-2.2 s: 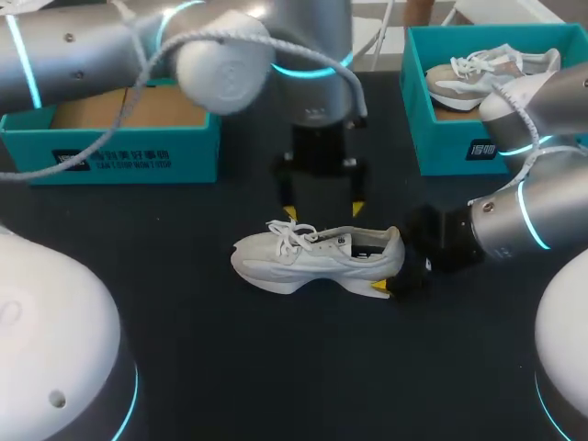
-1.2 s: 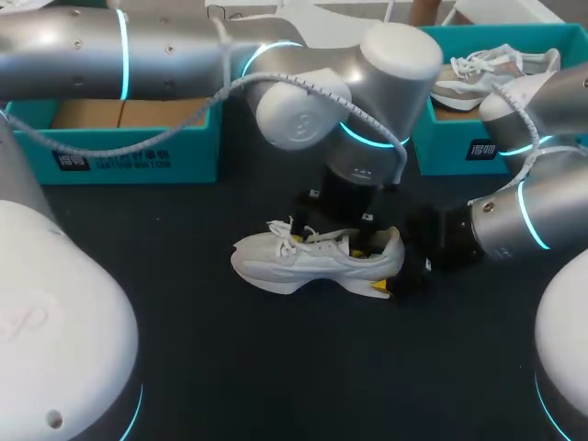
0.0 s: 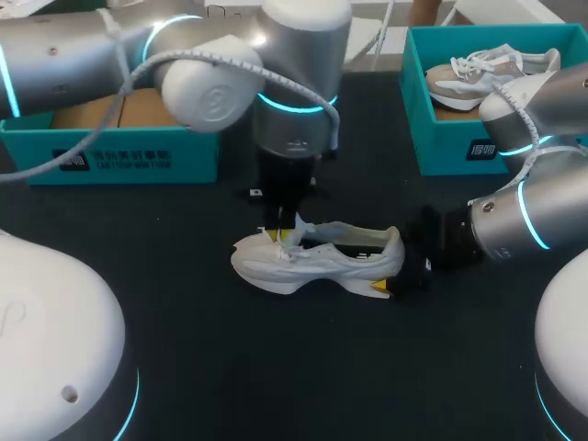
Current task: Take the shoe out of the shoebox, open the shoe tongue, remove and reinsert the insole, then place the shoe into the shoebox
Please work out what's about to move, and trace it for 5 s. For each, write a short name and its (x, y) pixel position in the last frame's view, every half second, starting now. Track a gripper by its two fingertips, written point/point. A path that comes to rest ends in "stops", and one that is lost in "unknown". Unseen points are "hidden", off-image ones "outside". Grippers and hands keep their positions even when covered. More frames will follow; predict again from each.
robot's left gripper: (276, 240)/(278, 240) (244, 252)/(246, 252) (234, 266)/(259, 262) (232, 226)/(285, 227) (250, 188)/(298, 205) (276, 190)/(283, 198) (292, 193)/(292, 194) (306, 224)/(306, 225) (323, 236)/(323, 236) (324, 235)/(324, 236) (338, 233)/(338, 233)

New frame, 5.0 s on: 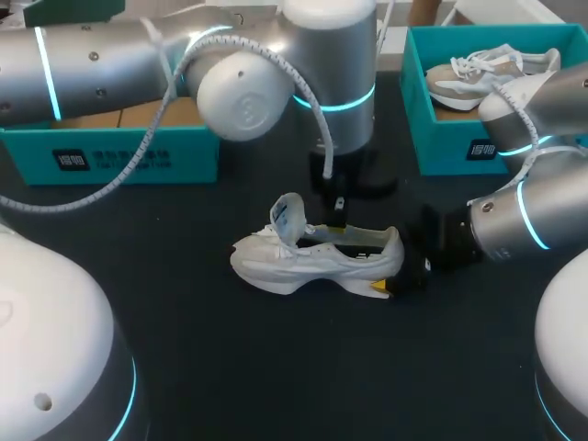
blue insole: (321, 259) (321, 259) (321, 259) (321, 259) (321, 259) (321, 259) (323, 255) (332, 247) (340, 239) (346, 239) (347, 240)
robot's left gripper: (338, 233)/(338, 233) (351, 250)/(351, 250) (346, 267)/(346, 268) (345, 263)/(342, 274) (347, 266)/(342, 280) (343, 265)/(343, 266) (332, 249)/(332, 250) (321, 232)/(321, 233) (351, 229)/(351, 230) (368, 232)/(367, 240) (364, 229)/(366, 247)

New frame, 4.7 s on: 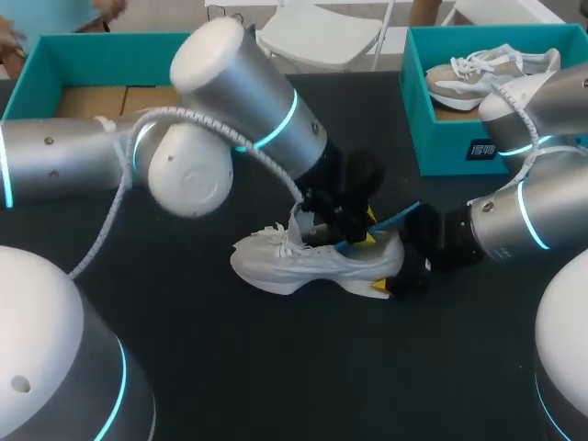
blue insole: (347, 240) (347, 240) (349, 239) (352, 236) (362, 215) (373, 157) (359, 117) (351, 111) (350, 100) (344, 85) (346, 91)
robot's left gripper: (370, 228)/(369, 243) (361, 228)/(365, 247) (361, 222)/(366, 240) (371, 234)/(372, 236) (377, 209)/(377, 211) (387, 149)/(387, 151) (361, 106)/(361, 108) (351, 103)/(351, 105) (348, 76)/(348, 76) (336, 52)/(335, 51) (340, 43)/(339, 41)

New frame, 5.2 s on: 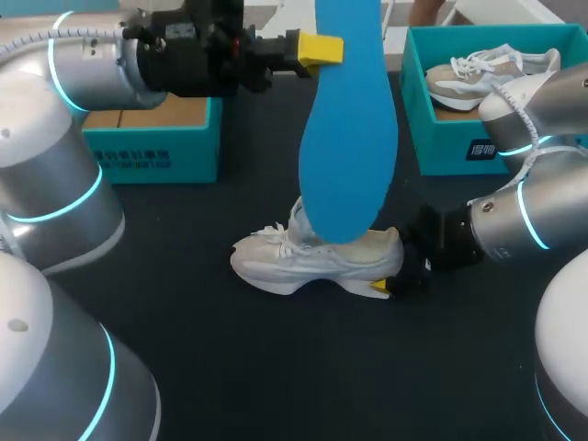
blue insole: (349, 99) (353, 112) stops
robot's left gripper: (343, 56)/(343, 55) (349, 72)/(348, 71) stops
robot's right gripper: (373, 289)/(376, 256) (373, 289)/(376, 256) (373, 289)/(376, 256) (373, 289)/(376, 256) (376, 294)/(381, 257) (398, 293)/(404, 259) (413, 278)/(430, 249) (423, 259)/(446, 235) (418, 241)/(446, 219) (427, 234)/(460, 212) (442, 235)/(480, 213)

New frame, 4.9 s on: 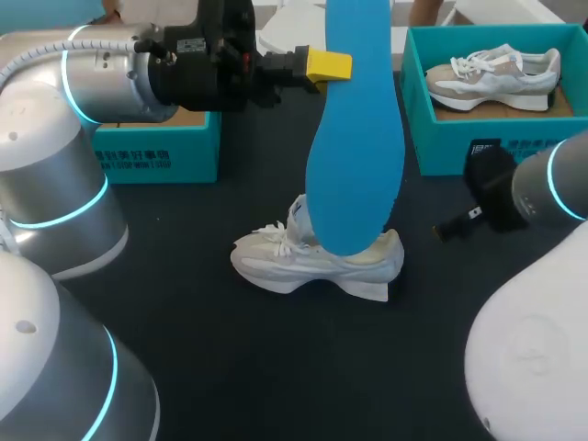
robot's right gripper: (437, 236)/(474, 214) (435, 213)/(479, 194) (420, 203)/(464, 185) (435, 189)/(480, 175) (439, 194)/(470, 172) (421, 223)/(442, 191) (399, 248)/(410, 210) (382, 252)/(386, 212) (372, 254)/(377, 213) (367, 257)/(373, 217) (349, 245)/(354, 206)

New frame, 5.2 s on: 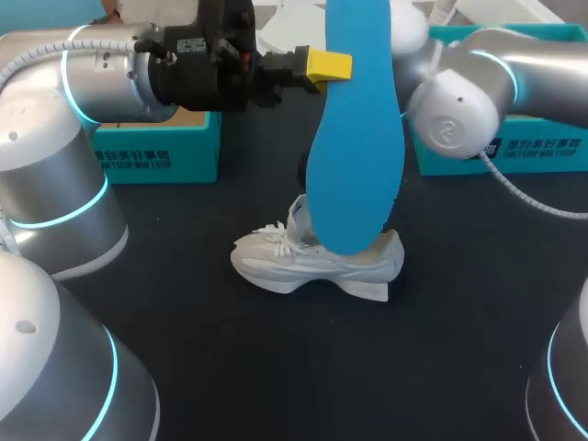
white sneaker: (317, 259) (317, 259) (323, 249) (329, 239) (334, 230) (335, 251) (328, 258) stops
robot's right gripper: (341, 248)/(347, 210) (344, 248)/(346, 235) (345, 245)/(346, 244) (351, 240)/(352, 239) (358, 244)/(360, 243) (356, 267)/(358, 267) (346, 276)/(348, 276) (327, 261)/(358, 262) (341, 247)/(379, 251) (342, 248)/(379, 252) (338, 197)/(369, 219)

